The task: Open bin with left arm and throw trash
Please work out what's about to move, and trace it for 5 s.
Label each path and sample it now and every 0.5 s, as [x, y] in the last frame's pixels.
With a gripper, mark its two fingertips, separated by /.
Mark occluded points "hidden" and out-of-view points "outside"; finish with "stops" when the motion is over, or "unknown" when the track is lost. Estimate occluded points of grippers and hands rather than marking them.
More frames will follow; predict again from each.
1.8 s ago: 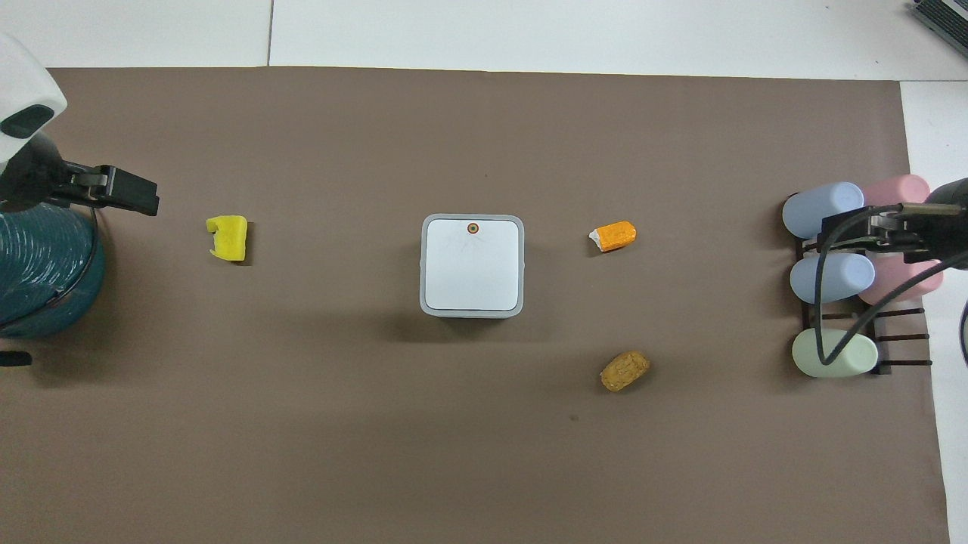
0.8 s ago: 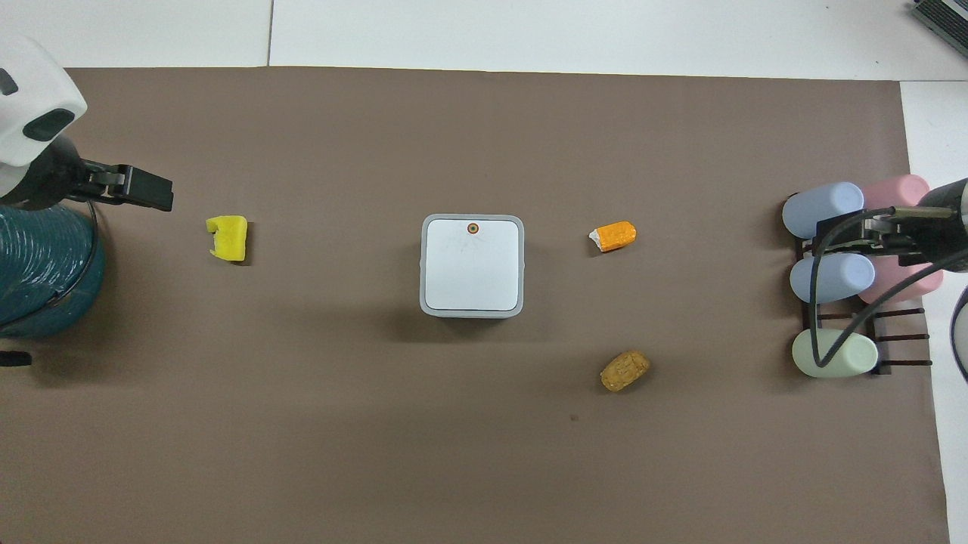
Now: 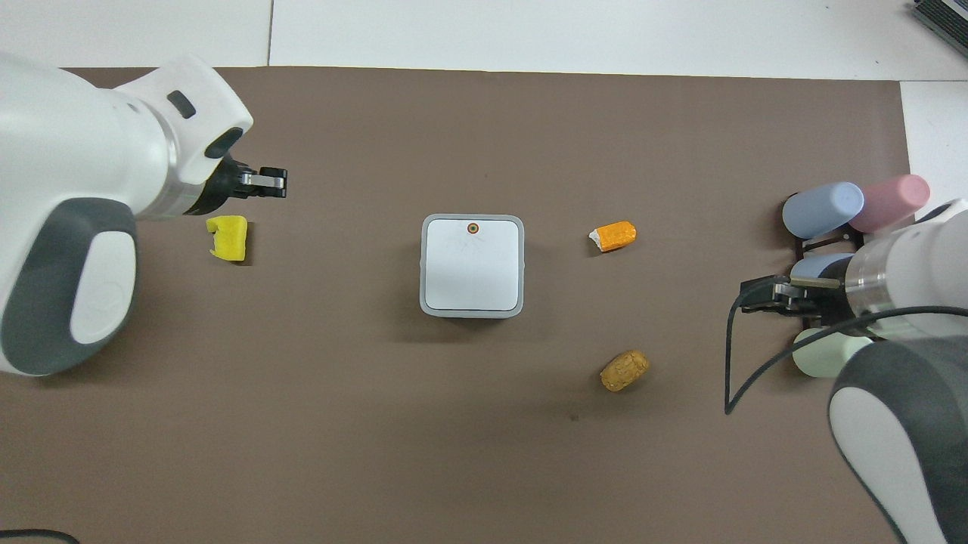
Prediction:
white bin lid: [472, 264] [472, 264] [472, 264] [472, 264] [472, 264] [472, 264] [472, 264] [472, 264] [472, 264] [472, 264] [472, 294]
brown sponge piece: [623, 370] [623, 370] [623, 370] [623, 370] [623, 370] [622, 356] [644, 316] [663, 283] [673, 252] [673, 235] [662, 235]
robot's left gripper: [317, 185]/[316, 185] [408, 186]/[407, 186] [436, 194]/[435, 194] [466, 198]/[465, 198] [471, 200]/[470, 200] [484, 210]/[483, 210] [482, 219]/[481, 219] [479, 223]/[478, 223] [480, 222]/[479, 222] [462, 216]/[461, 216] [347, 173]/[346, 174]
robot's right gripper: [799, 334]/[730, 321] [720, 360]/[662, 344] [652, 366]/[602, 345] [654, 378]/[607, 352] [639, 370]/[618, 358] [639, 334]/[618, 322] [685, 286]/[662, 273] [680, 262]/[656, 248] [694, 229]/[668, 216] [687, 225]/[661, 213] [636, 229]/[610, 218]

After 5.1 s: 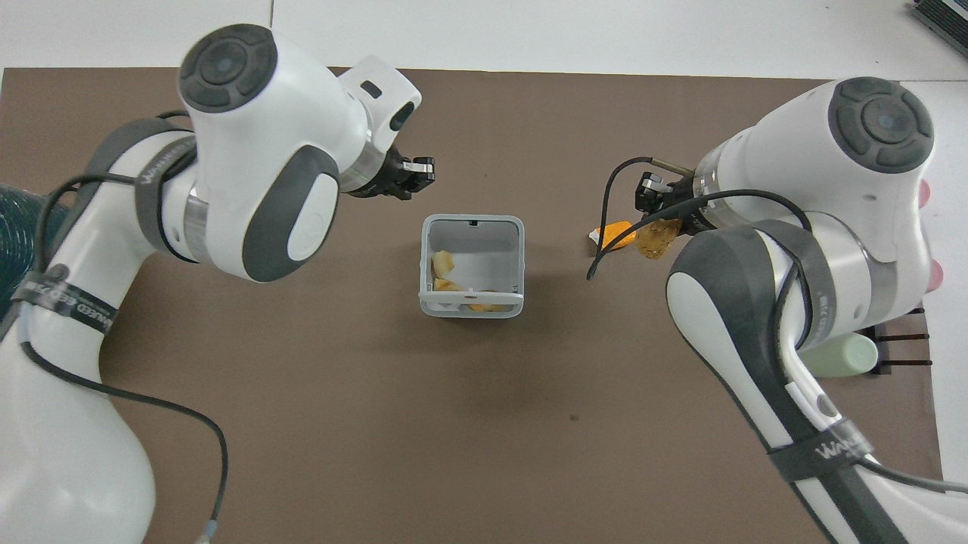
brown sponge piece: [659, 236] [530, 242] [471, 272] [470, 263] stops
yellow sponge piece: hidden [228, 237] [228, 237] [228, 237] [228, 237] [227, 240] [232, 224] [275, 211] [385, 227] [457, 258] [450, 266]
robot's left gripper: [327, 168]/[326, 168] [255, 153]/[210, 152] [237, 182]/[178, 178] [247, 213]/[192, 210] [249, 225]/[195, 223] [242, 226]/[212, 224] [231, 216]/[229, 216] [297, 185]/[295, 185] [418, 215]/[417, 215] [471, 236]/[454, 237] [490, 228]/[433, 234]
robot's right gripper: [618, 232]/[592, 221] [529, 234]/[506, 222] [498, 257]/[465, 239] [528, 247]/[477, 216] [587, 224]/[539, 191] [627, 232]/[584, 197] [633, 255]/[593, 221] [633, 254]/[600, 224] [624, 245]/[607, 230] [628, 230]/[612, 215] [630, 220]/[613, 203]

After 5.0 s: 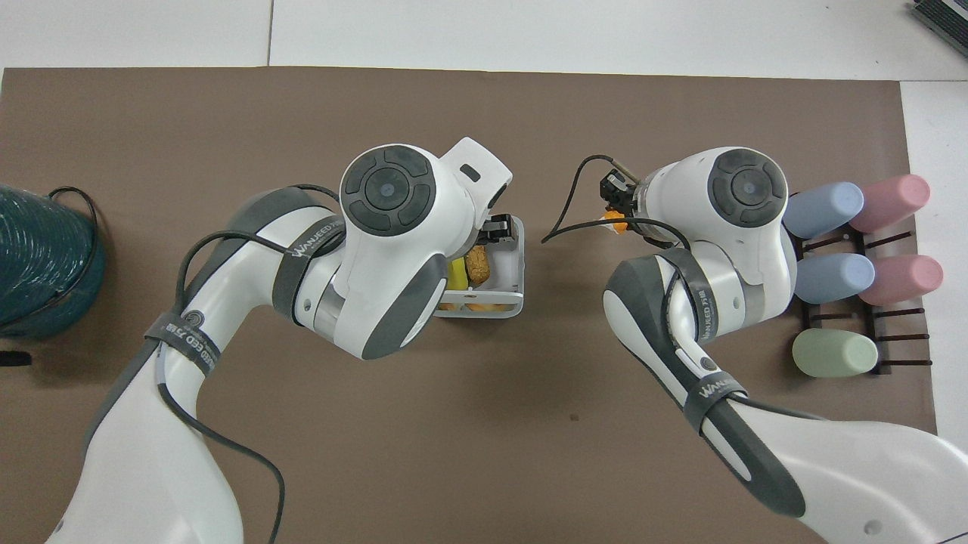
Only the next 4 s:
orange and white wrapper: [622, 218] [589, 226] [552, 236] [498, 256] stops
robot's left gripper: [492, 230]/[436, 235] [376, 179]/[317, 187] [231, 170]/[167, 171] [197, 173]/[127, 172] [204, 164]/[133, 163] stops
robot's right gripper: [630, 220]/[613, 204] [600, 226]/[580, 210] [547, 245]/[526, 229] [513, 257]/[484, 234] [542, 248]/[493, 209] [676, 227]/[617, 191] [811, 221]/[742, 195] [894, 239]/[814, 225] [879, 248]/[798, 239]

